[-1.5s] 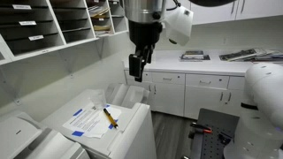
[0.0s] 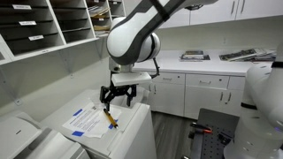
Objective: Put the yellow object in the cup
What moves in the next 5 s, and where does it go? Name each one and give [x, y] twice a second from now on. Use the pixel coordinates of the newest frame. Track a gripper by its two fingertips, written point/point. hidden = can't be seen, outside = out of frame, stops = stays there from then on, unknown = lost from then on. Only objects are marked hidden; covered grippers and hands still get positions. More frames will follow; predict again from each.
yellow marker: [111, 118] [111, 118] [111, 118] [112, 118] [112, 116] [104, 110] [96, 103] [89, 92] [89, 84] [91, 84] [90, 89]
gripper: [127, 105]/[109, 109] [123, 115]/[106, 121] [123, 118]/[108, 125] [120, 123]/[111, 127] [118, 124]/[114, 126] [105, 124]/[100, 125] [95, 108]/[90, 107] [85, 91]/[81, 88] [83, 80]/[80, 77] [86, 80]/[84, 78] [87, 81]/[85, 79]

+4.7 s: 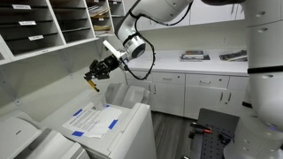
yellow marker: [92, 84] [89, 91] [90, 93] [93, 94] [95, 95] [95, 95] [95, 95] [96, 92] [97, 88] [98, 89] [99, 91]
gripper: [87, 80]/[85, 77] [85, 85]/[83, 82] [83, 92]/[81, 89] [93, 85]/[92, 82] [90, 89]/[89, 87] [90, 90]/[89, 87] [90, 90]/[89, 87] [91, 88]/[90, 85] [93, 82]/[93, 79] [95, 84]/[94, 82] [94, 84]/[94, 82]

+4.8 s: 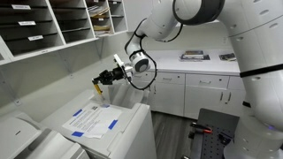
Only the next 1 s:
yellow marker: [99, 90] [100, 93] [102, 96]
gripper: [94, 83]/[94, 81] [95, 85]/[94, 80] [95, 83]/[94, 75]

